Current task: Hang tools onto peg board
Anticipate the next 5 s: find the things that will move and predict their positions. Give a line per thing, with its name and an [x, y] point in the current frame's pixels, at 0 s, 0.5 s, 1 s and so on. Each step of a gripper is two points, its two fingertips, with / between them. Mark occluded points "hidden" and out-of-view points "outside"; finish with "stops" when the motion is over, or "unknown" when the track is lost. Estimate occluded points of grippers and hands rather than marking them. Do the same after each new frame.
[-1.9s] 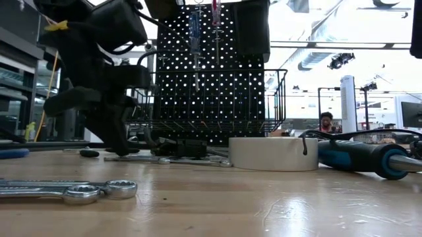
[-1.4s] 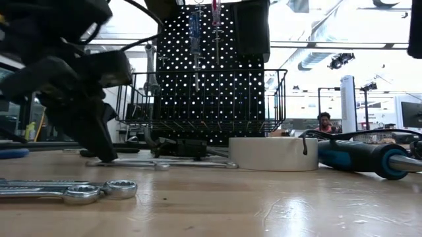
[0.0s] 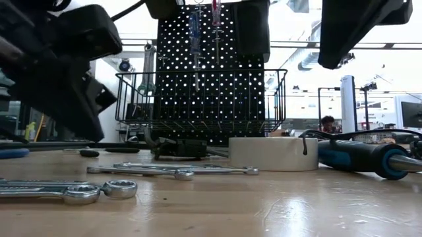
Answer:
large silver combination wrench: [63, 188] [63, 188] [63, 188] [63, 188] [63, 188] [63, 188] [59, 189] [42, 195] [25, 200] [21, 201] [21, 201]
small silver combination wrench: [140, 172] [142, 172] [148, 172] [171, 174] [193, 176] [211, 177] [212, 176] [210, 174] [208, 172] stops
small silver combination wrench: [168, 166] [170, 166] [172, 166] [174, 166] stops
robot's left gripper: [100, 144]/[100, 144] [98, 157]/[98, 157] [108, 168]/[108, 168] [118, 207]/[118, 207] [139, 213]/[139, 213] [142, 217]/[142, 217] [154, 207]/[154, 207] [129, 136]/[129, 136] [77, 92]/[77, 92] [128, 96]/[128, 96] [95, 93]/[95, 93]
robot's right gripper: [328, 83]/[328, 83] [329, 83]/[329, 83] [332, 84]/[332, 84] [295, 78]/[295, 78] [259, 165]/[270, 172] [267, 208]/[264, 198] outside outside [257, 175]/[257, 175] [259, 113]/[259, 113] [384, 112]/[384, 112]

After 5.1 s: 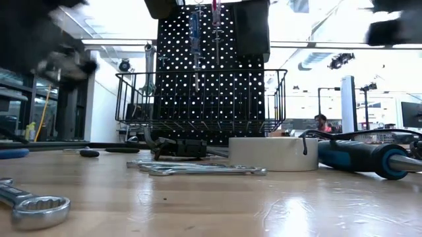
large silver combination wrench: [21, 201] [21, 201] [21, 201] [21, 201] [21, 201] [38, 195] [35, 191] [25, 188] [64, 178] [104, 169] [104, 169]
robot's left gripper: [19, 75]/[19, 75] outside outside outside outside outside outside outside [7, 143]/[7, 143] [16, 142]/[16, 142] [36, 137]/[36, 137]
robot's right gripper: outside [226, 92]/[226, 92] [11, 201]/[11, 201] [84, 212]/[84, 212] [61, 213]/[61, 213] outside outside outside [96, 234]/[97, 234] [101, 121]/[101, 121] [128, 170]/[128, 170]

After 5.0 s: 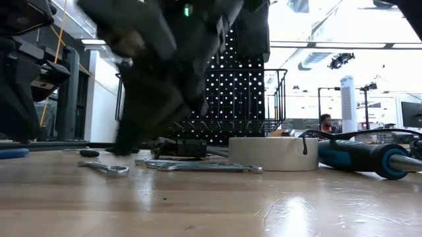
large silver combination wrench: [104, 169] [94, 169] [67, 171] [52, 172] [51, 172] [56, 171] [56, 171] [58, 170] [41, 169] [19, 170] [2, 170]
robot's left gripper: [36, 137]/[36, 137] [39, 137]/[39, 137] [31, 135]/[31, 135] [38, 169]/[38, 169] [43, 145]/[43, 146] [34, 137]/[34, 137] [21, 137]/[21, 137] [14, 136]/[14, 136] [19, 135]/[19, 135] outside [26, 83]/outside
robot's right gripper: [128, 170]/[128, 170] [131, 189]/[131, 189] outside outside outside [90, 181]/[90, 181] [92, 178]/[92, 178] [94, 186]/[94, 186] [114, 225]/[114, 225] [132, 204]/[132, 204] [249, 162]/[249, 162]

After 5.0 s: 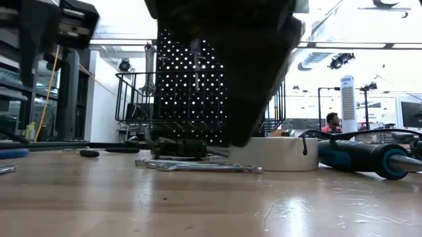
large silver combination wrench: [2, 170] [2, 170] [2, 170] [2, 170] [2, 170] [2, 170] [2, 162] [15, 159] [36, 161] [44, 159] [49, 161]
robot's left gripper: [26, 83]/outside [21, 149]/outside outside outside outside outside outside outside outside outside outside
robot's right gripper: [249, 162]/[249, 162] [323, 160]/[323, 160] [249, 123]/[249, 123] [251, 124]/[251, 124] [241, 124]/[241, 124] [228, 124]/[228, 124] [226, 124]/[226, 124] [215, 122]/[215, 122] [142, 106]/[142, 107] [132, 121]/[132, 121] [97, 114]/[105, 119]

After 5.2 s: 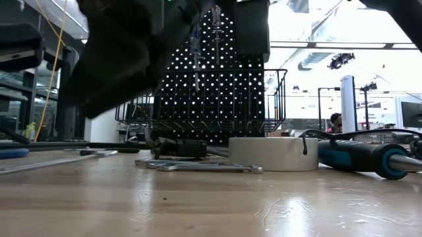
large silver combination wrench: [53, 163] [53, 165] [79, 162] [114, 123] [133, 40] hidden [162, 27] [164, 35] [166, 45] [166, 54] [157, 68]
small silver combination wrench: [210, 168] [210, 168] [213, 168] [228, 169] stops
robot's left gripper: outside outside [12, 187]/[12, 187] [1, 23]/[1, 23] outside outside outside outside outside outside outside
robot's right gripper: [74, 123]/[92, 131] [100, 183]/[102, 171] [127, 225]/[127, 223] [142, 131]/[142, 131] [144, 55]/[144, 55] [165, 10]/[165, 10] [162, 34]/[162, 34] [163, 51]/[163, 51] [166, 58]/[166, 58] [174, 64]/[177, 66] [195, 44]/[204, 52]

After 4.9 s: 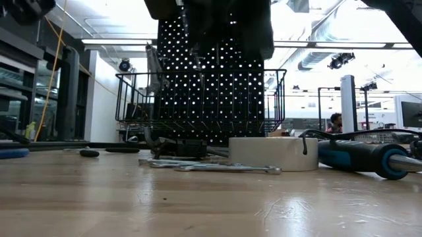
large silver combination wrench: hidden hidden hidden hidden hidden [127, 180] [131, 175] [132, 174] stops
robot's left gripper: outside outside outside outside outside [77, 235]/[75, 236] [121, 152]/[120, 152] [71, 168]/[71, 168] [58, 169]/[58, 169] [42, 171]/[42, 171] [11, 166]/[11, 166]
robot's right gripper: [190, 55]/[200, 61] [211, 7]/[224, 24] outside/[282, 27] [243, 7]/[278, 79] outside/[277, 70] outside/[287, 8] outside [223, 111]/[223, 112] [196, 167]/[196, 167] [193, 164]/[193, 164] [195, 99]/[195, 99]

